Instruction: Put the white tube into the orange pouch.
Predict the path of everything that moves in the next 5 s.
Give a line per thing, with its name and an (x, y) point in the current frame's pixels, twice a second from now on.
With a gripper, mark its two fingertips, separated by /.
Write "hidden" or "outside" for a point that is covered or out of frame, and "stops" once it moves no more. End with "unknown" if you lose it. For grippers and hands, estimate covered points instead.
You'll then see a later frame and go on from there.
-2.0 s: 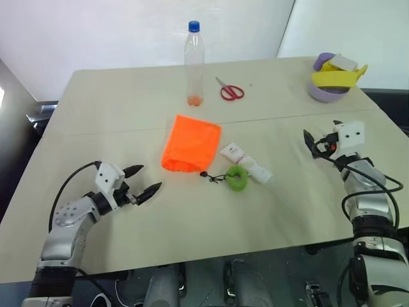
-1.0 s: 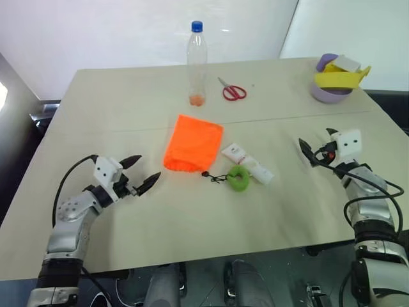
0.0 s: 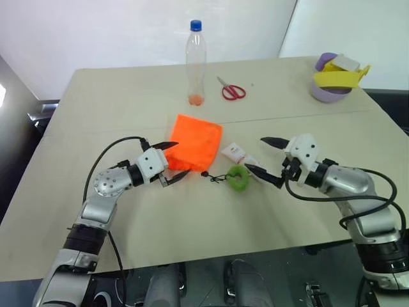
orange drawstring pouch: (193, 145) (193, 145) (193, 147) (191, 150) (190, 152) (190, 152) (189, 152) (190, 152) (191, 150) (190, 149) (188, 148)
white tube: (247, 163) (247, 163) (247, 163) (247, 163) (247, 163) (247, 163) (247, 163) (241, 167) (208, 183) (198, 172) (194, 163)
left gripper: (179, 143)/(190, 169) (180, 147)/(187, 162) (182, 154)/(183, 164) (180, 161)/(182, 168) (182, 162)/(188, 168) (181, 161)/(185, 167) (180, 160)/(182, 167) (181, 158)/(182, 165) (184, 154)/(182, 161) (181, 152)/(181, 159) (183, 156)/(186, 161)
right gripper: (244, 164)/(260, 139) (240, 164)/(257, 139) (243, 168)/(260, 143) (247, 172)/(263, 147) (254, 174)/(269, 152) (254, 176)/(268, 157) (254, 178)/(267, 162) (251, 184)/(262, 171) (223, 204)/(235, 187) (210, 189)/(220, 176) (200, 179)/(210, 167)

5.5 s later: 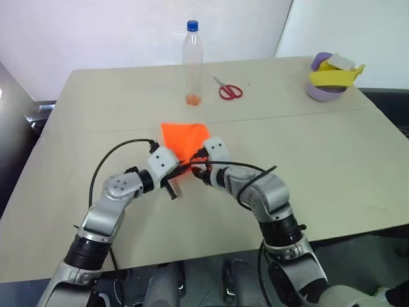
white tube: (189, 155) (187, 152) (185, 151) (185, 150) (184, 150) (183, 151) (180, 155) (181, 156) hidden hidden hidden
green ring on drawstring: hidden hidden hidden (228, 177) (228, 177) (229, 178) (250, 159) (256, 155) (257, 152) (256, 150) (255, 148)
left gripper: (186, 161)/(190, 164) (184, 161)/(188, 164) (182, 161)/(186, 164) (181, 162)/(186, 165) (177, 166)/(182, 168) (175, 168)/(180, 171) (167, 169)/(173, 173) (175, 170)/(180, 178) (190, 167)/(198, 182) (208, 160)/(214, 175) (226, 152)/(231, 169)
right gripper: (191, 169)/(200, 159) (184, 169)/(198, 156) (177, 173)/(197, 153) (190, 184)/(208, 157) (215, 188)/(226, 168) (221, 187)/(228, 175) (247, 165)/(253, 158) (252, 161)/(259, 154) (252, 158)/(260, 151) (251, 156)/(258, 149) (249, 154)/(257, 147)

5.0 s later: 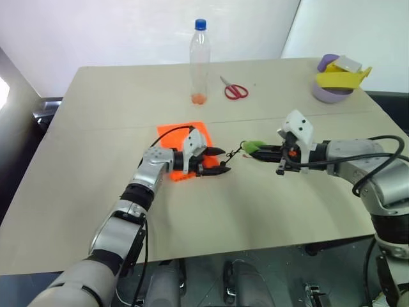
green ring on drawstring: (255, 148) (255, 147) (252, 146) (251, 146) (251, 146) (253, 145) (266, 135) (291, 114) (288, 132) (277, 168) (275, 178)
left gripper: (226, 152)/(231, 169) (226, 153)/(226, 161) (225, 155)/(226, 165) (225, 158)/(227, 170) (226, 160)/(228, 171) (225, 162)/(226, 167) (217, 154)/(218, 160) (216, 159)/(217, 166) (209, 163)/(210, 175) (201, 155)/(206, 185) (171, 138)/(184, 161)
right gripper: (249, 154)/(257, 147) (249, 153)/(257, 146) (247, 152)/(255, 145) (246, 152)/(254, 145) (245, 152)/(254, 145) (247, 151)/(255, 144) (261, 140)/(269, 133) (289, 116)/(297, 110) (286, 133)/(293, 127) (269, 166)/(279, 151) (266, 162)/(282, 141)

